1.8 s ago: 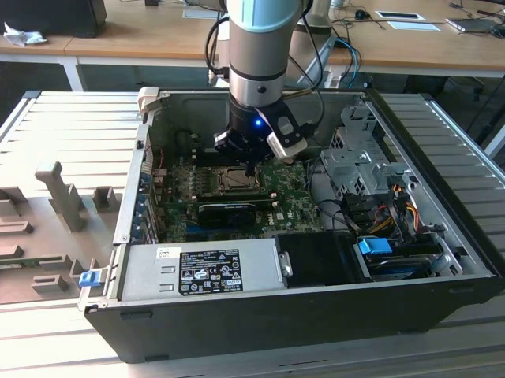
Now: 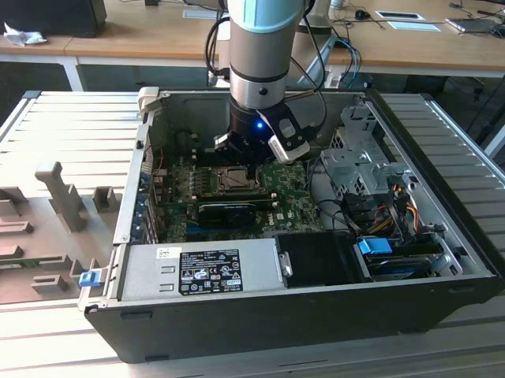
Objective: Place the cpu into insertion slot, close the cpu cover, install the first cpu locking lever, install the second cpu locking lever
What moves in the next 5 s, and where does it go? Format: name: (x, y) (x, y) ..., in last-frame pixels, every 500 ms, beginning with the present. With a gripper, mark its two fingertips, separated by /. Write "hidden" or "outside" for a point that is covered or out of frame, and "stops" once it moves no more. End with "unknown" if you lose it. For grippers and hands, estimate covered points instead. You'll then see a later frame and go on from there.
gripper: (253, 184)/(253, 184) (253, 185)/(253, 185) (244, 188)/(243, 188) (235, 191)/(235, 191) (235, 195)/(234, 195) (233, 198)/(233, 198) (227, 197)/(226, 197) (225, 198)/(225, 198) (224, 196)/(223, 196) stops

